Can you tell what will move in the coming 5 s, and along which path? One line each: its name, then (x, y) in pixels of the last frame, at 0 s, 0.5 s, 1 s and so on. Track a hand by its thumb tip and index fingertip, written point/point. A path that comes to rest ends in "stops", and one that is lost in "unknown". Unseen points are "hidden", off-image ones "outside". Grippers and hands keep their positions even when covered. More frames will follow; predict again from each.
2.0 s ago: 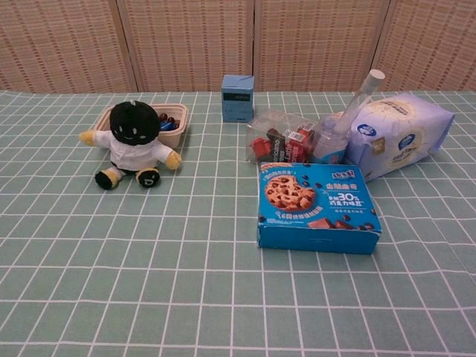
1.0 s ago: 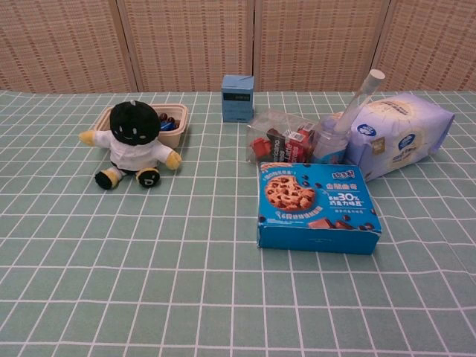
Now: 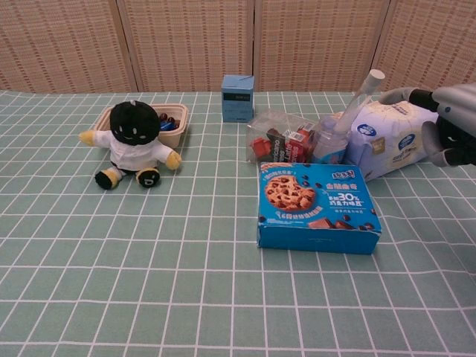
clear test tube with white stopper: (347, 116) (342, 116) (330, 116) (326, 115) (335, 116) (335, 116) (332, 116) (329, 115) (341, 109) (344, 94) (343, 57)
right robot hand: (428, 124)/(380, 100) (403, 127)/(358, 105) (382, 126)/(340, 105) (379, 114)/(336, 91) (382, 130)/(361, 62) (345, 123)/(347, 75) (313, 130)/(315, 99) (315, 114)/(320, 107) (322, 100)/(335, 97) (322, 81)/(337, 80) (319, 31)/(341, 31)

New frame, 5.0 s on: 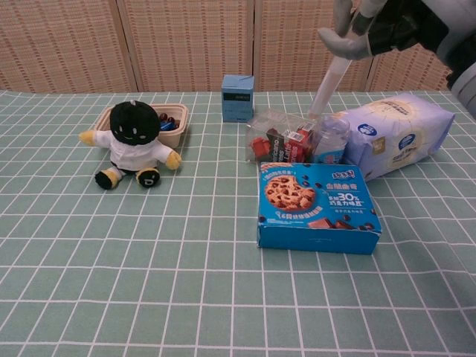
clear test tube with white stopper: (343, 57) (334, 49) (339, 93) (324, 86) (344, 97) (346, 84) (356, 86) (359, 86) (363, 83) (360, 77) (361, 84)
right robot hand: (319, 31)/(341, 31) (326, 1)/(348, 3) (307, 81)/(330, 80) (298, 58)/(322, 60) (309, 90)/(334, 87) (311, 72)/(337, 70) (321, 75)/(347, 73) (324, 73)/(350, 72) (332, 64)/(357, 64) (332, 50)/(358, 50) (329, 64)/(355, 65)

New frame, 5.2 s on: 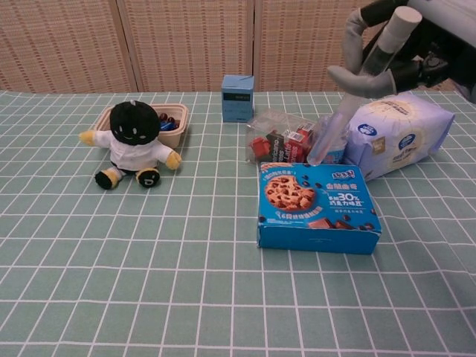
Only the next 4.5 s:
clear test tube with white stopper: (361, 87) (361, 41) (373, 34) (375, 57) (367, 67) (357, 78) (349, 90) (344, 103) (341, 116) (342, 116)
right robot hand: (328, 70)/(353, 71) (351, 0)/(375, 0) (356, 0)/(379, 0) (364, 21)/(385, 21) (349, 43)/(367, 44) (337, 58)/(354, 58) (328, 78)/(343, 77) (324, 90)/(335, 79) (329, 100)/(332, 62) (403, 107)/(396, 22)

